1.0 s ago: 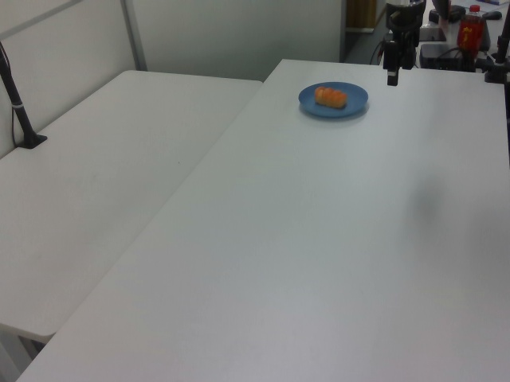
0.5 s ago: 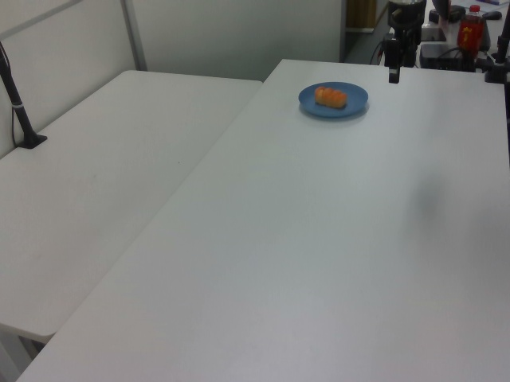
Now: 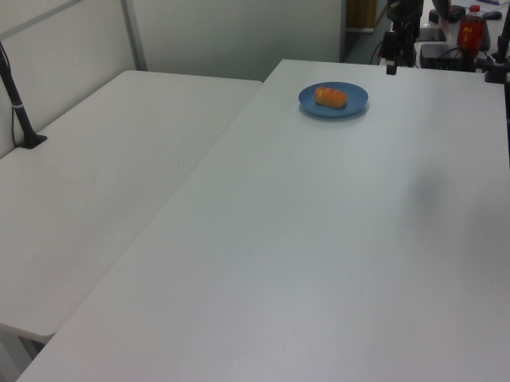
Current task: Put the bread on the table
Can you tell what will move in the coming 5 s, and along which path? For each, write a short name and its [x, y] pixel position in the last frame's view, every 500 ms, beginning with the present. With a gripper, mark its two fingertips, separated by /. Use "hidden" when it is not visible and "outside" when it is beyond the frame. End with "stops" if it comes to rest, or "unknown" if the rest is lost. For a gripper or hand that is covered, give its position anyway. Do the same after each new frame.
golden bread roll: [331, 98] [331, 98] [331, 98] [331, 98] [331, 98] [331, 97] [329, 86] [356, 58] [422, 59] [430, 89] [429, 104]
gripper: [406, 60]/[391, 75] [371, 48]/[353, 60] [340, 68]/[321, 77] [338, 84]/[319, 94] [344, 86]/[325, 97] [339, 96]/[328, 103] [332, 89]/[326, 93] [357, 56]/[351, 60] [427, 59]/[423, 64] [435, 88]/[431, 93] [433, 101]/[430, 108]

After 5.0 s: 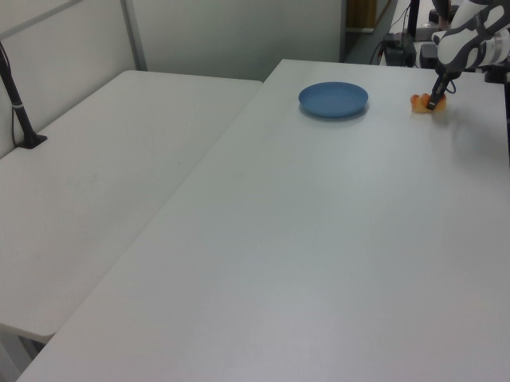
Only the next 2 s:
gripper: [433, 101]/[430, 108] [437, 93]/[430, 110] [434, 85]/[425, 100] [409, 46]/[393, 56] [403, 51]/[388, 61]

